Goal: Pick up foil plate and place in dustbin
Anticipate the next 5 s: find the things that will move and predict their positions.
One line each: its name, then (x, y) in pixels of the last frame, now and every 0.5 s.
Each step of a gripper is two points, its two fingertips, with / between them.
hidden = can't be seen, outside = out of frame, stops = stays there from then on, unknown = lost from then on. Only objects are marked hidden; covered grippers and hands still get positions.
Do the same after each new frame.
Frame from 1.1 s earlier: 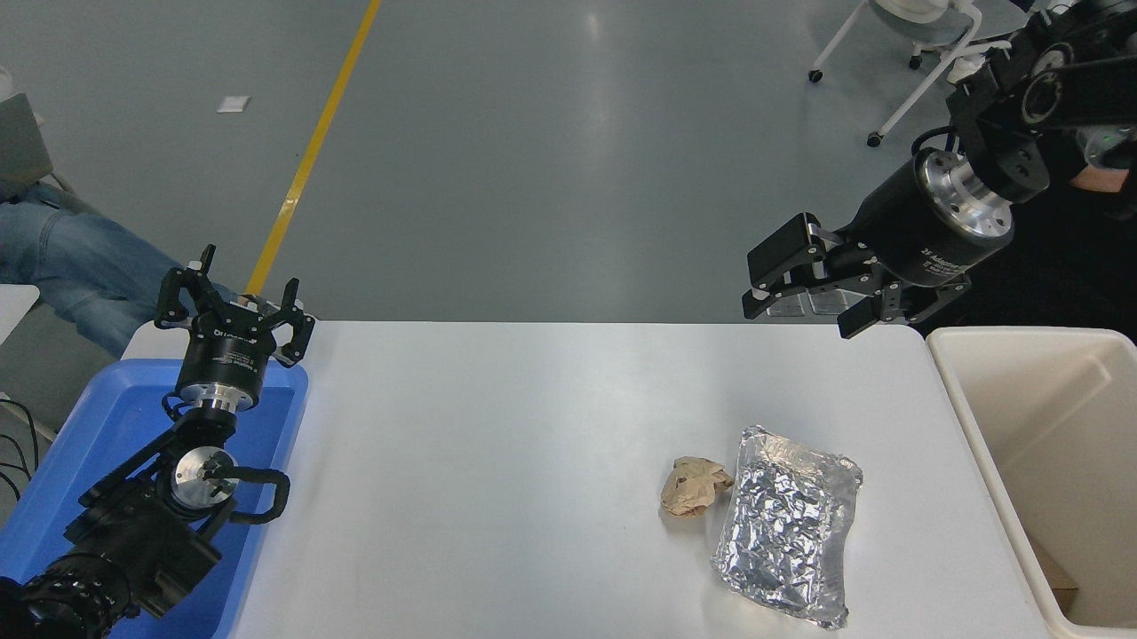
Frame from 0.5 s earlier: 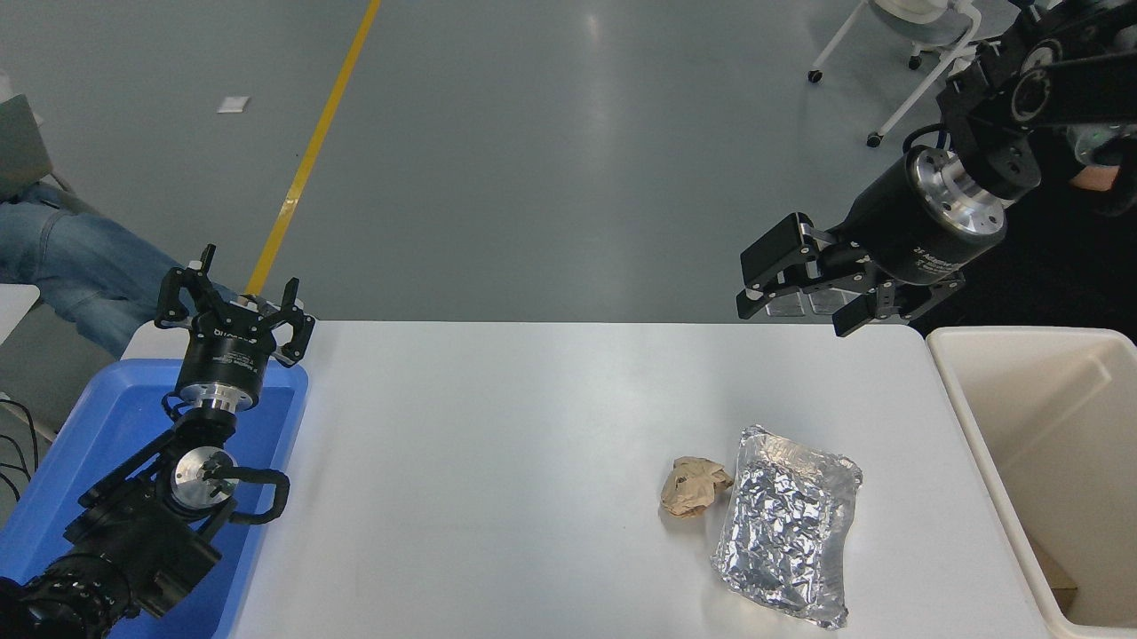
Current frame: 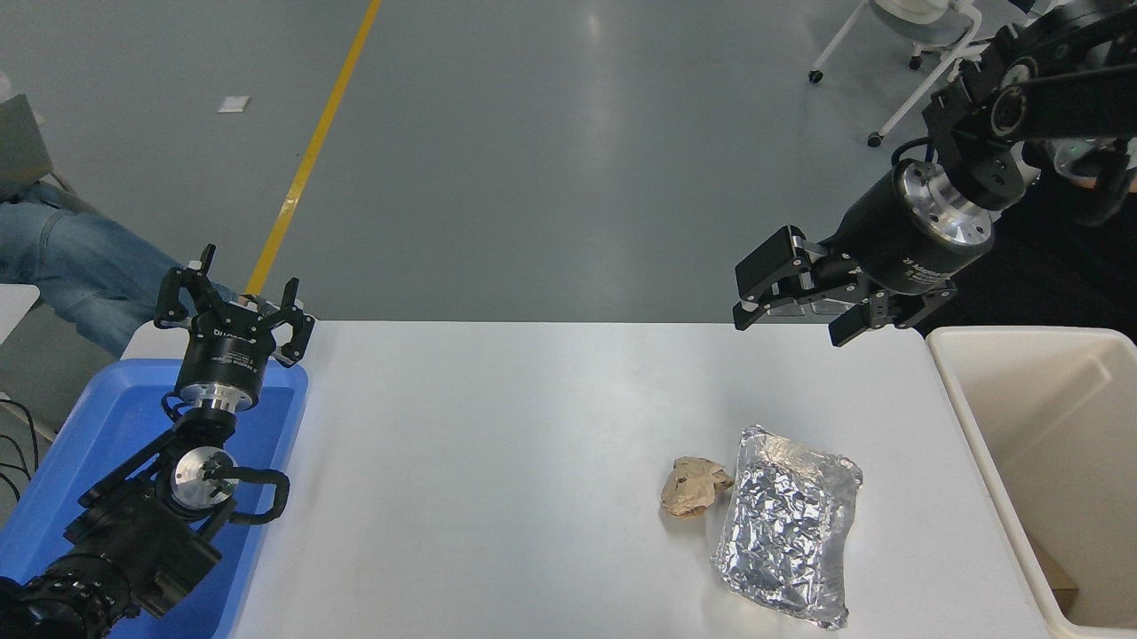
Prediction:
silver foil tray: (787, 525) (787, 525) (787, 525) (787, 525) (787, 525) (787, 525) (793, 519) (804, 509) (824, 440) (830, 295) (851, 197)
robot's right gripper: (745, 318)/(833, 334) (755, 319)/(843, 336) (817, 334)/(907, 356) (855, 435)/(934, 461) (841, 488)/(912, 517) (832, 517)/(891, 545) (856, 526)/(863, 529) (858, 506)/(858, 506) (886, 432)/(886, 432) (888, 275)/(888, 275) (911, 161)/(911, 161)

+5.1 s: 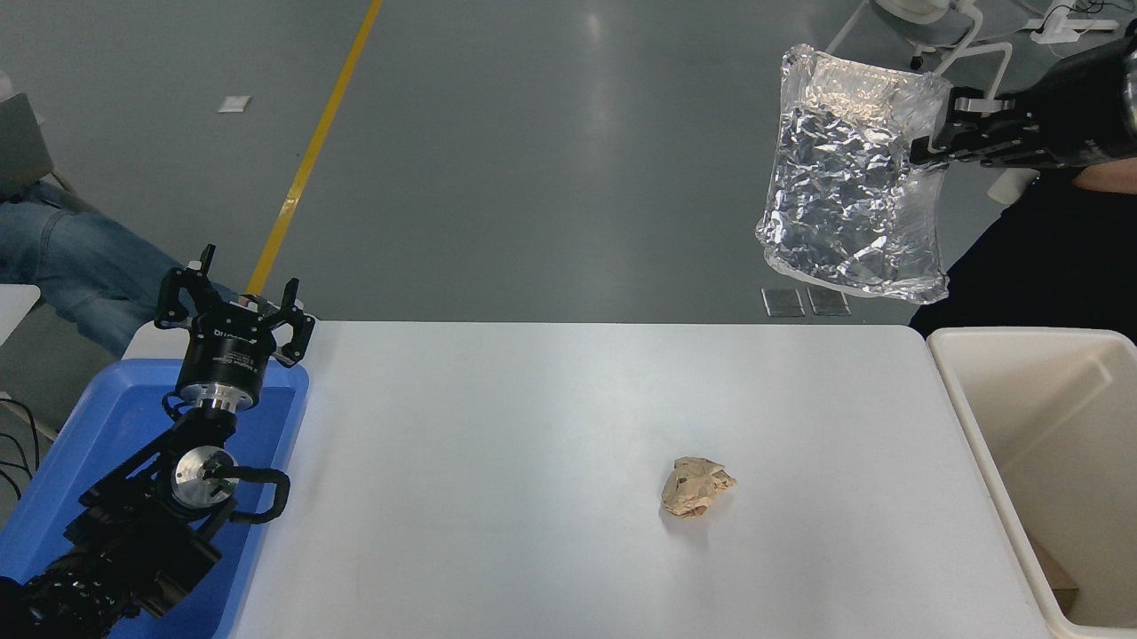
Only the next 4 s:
silver foil tray: (858, 178) (943, 201) (1025, 262) (1082, 336) hidden hidden hidden hidden hidden
robot's right gripper: (918, 154)/(918, 154) (1031, 172)/(1031, 172) (1106, 266)/(1106, 266) outside outside outside (875, 176)/(932, 206) (711, 205)/(773, 227) (676, 295)/(749, 314)

